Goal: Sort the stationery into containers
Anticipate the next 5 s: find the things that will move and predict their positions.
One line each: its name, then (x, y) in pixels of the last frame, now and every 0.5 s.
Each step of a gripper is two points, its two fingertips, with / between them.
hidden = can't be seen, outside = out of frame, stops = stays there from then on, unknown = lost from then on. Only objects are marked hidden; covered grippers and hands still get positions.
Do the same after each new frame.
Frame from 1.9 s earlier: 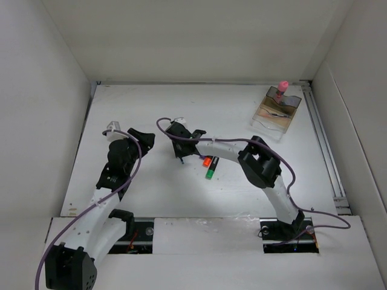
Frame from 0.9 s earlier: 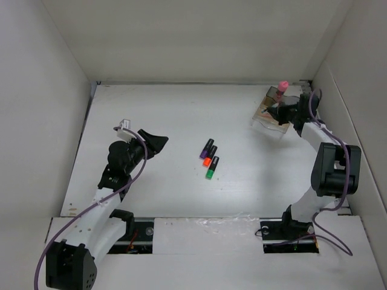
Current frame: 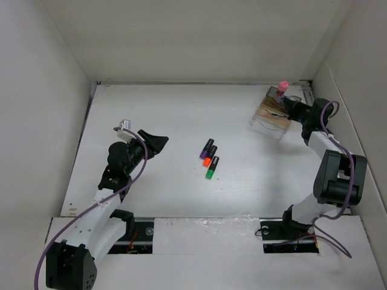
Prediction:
blue pen: (283, 100) (284, 107) (285, 111) (279, 112) hidden hidden (277, 111) stops
robot's left gripper: (160, 140)/(167, 137) (160, 140)/(167, 137) (160, 140)/(166, 137) (160, 140)/(166, 137) (160, 140)/(167, 137) (177, 146)/(186, 144) (188, 156)/(201, 156) (200, 160)/(212, 162) (208, 166)/(219, 170) (213, 169)/(219, 171) (218, 168)/(224, 170)
robot's right gripper: (284, 99)/(284, 99) (283, 107)/(283, 107) (283, 111)/(283, 111) (287, 105)/(282, 113) (280, 97)/(279, 98) (239, 109)/(239, 109) (245, 123)/(248, 126) (237, 131)/(242, 136) (242, 126)/(247, 132) (247, 127)/(252, 133) (266, 122)/(270, 128)

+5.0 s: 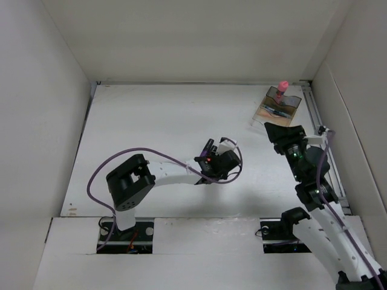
green-capped highlighter: hidden hidden hidden hidden hidden hidden (265, 127) (274, 121) (274, 119) (273, 118) (270, 124)
robot's left gripper: (218, 168)/(224, 170) (260, 125)/(266, 127) (261, 117)/(265, 120) (248, 141)/(252, 145) (254, 130)/(258, 134) (254, 132)/(257, 137) (230, 123)/(244, 134) (212, 148)/(226, 155) (206, 140)/(221, 147) stops
robot's right gripper: (266, 122)/(270, 128) (288, 127)/(289, 133) (296, 131)/(296, 137) (274, 123)/(281, 137) (265, 122)/(273, 135) (259, 127)/(260, 128) (270, 123)/(271, 124) (282, 122)/(282, 123) (278, 119)/(278, 120) (279, 114)/(278, 119) (281, 110)/(277, 120)

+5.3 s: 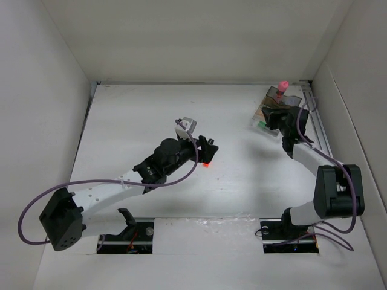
orange-capped highlighter: (210, 156) (210, 156) (210, 156) (213, 156) (217, 157) (219, 157) (220, 153) (227, 142) (256, 124) (274, 125) (276, 126)
robot's left gripper: (203, 141)/(217, 146) (188, 136)/(202, 138) (187, 136)/(201, 137) (185, 135)/(200, 136) (186, 135)/(200, 136) (186, 135)/(200, 137) (186, 135)/(200, 137) (187, 136)/(201, 138) stops
robot's right gripper: (263, 108)/(263, 109) (209, 128)/(212, 130) (203, 148)/(213, 152) (207, 153)/(213, 155) (215, 158)/(223, 160) (212, 155)/(224, 159) (217, 153)/(222, 155) (227, 135)/(229, 137) (271, 119)/(271, 123) (277, 123)/(275, 127) (282, 128)/(280, 131)

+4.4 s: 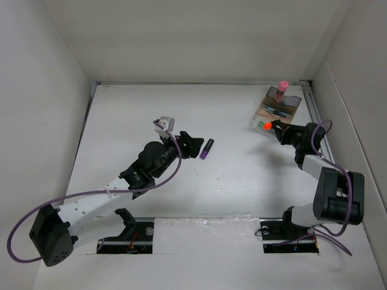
orange-capped highlighter: (273, 124) (276, 126) (277, 128) (260, 138) (258, 141) (258, 141) (258, 142) (258, 145) (259, 150) (260, 151) (262, 145)
robot's right gripper: (275, 122)/(274, 125) (283, 128)/(281, 131) (283, 124)/(279, 130) (285, 111)/(279, 120) (261, 114)/(265, 121) (247, 131)/(256, 139) (256, 133)/(258, 135) (257, 140)/(257, 140) (247, 145)/(255, 150) (259, 146)/(268, 153) (257, 148)/(261, 150)

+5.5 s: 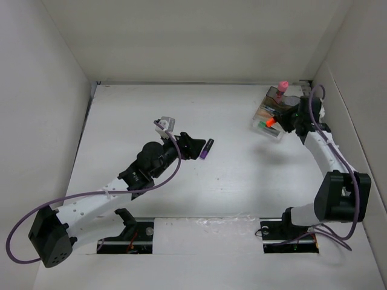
orange-capped highlighter: (276, 119) (277, 118) (282, 126) (282, 125) (276, 123) (270, 124) hidden hidden (270, 124) stops
robot's left gripper: (191, 137)/(204, 140) (190, 136)/(204, 139) (190, 136)/(204, 139) (190, 137)/(203, 140) (190, 137)/(204, 140) (190, 137)/(203, 140) (190, 139)/(204, 141) (186, 139)/(200, 140) (174, 133)/(187, 132) stops
robot's right gripper: (275, 115)/(277, 120) (276, 115)/(276, 119) (280, 124)/(280, 128) (281, 123)/(280, 128) (281, 116)/(278, 125) (266, 98)/(268, 115) (237, 97)/(249, 110) (220, 109)/(230, 117) (201, 138)/(205, 139) (204, 143)/(214, 147) (207, 145)/(212, 147)

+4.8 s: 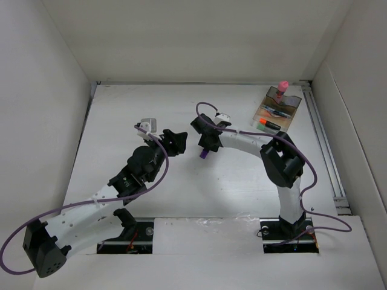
purple-capped highlighter: (207, 149) (207, 147) (214, 140) (253, 129) (268, 122) hidden hidden (270, 124) stops
robot's left gripper: (172, 133)/(185, 132) (174, 133)/(187, 133) (175, 133)/(188, 133) (177, 134)/(190, 134) (178, 134)/(190, 134) (179, 134)/(192, 135) (174, 135)/(195, 135) (178, 139)/(200, 138) (174, 136)/(197, 134) stops
robot's right gripper: (206, 144)/(212, 147) (205, 145)/(210, 147) (207, 144)/(210, 146) (273, 110)/(273, 114) (276, 125)/(276, 125) (273, 110)/(273, 113) (220, 107)/(230, 116) (200, 141)/(215, 146) (200, 144)/(215, 149) (197, 148)/(212, 152) (196, 148)/(210, 153)

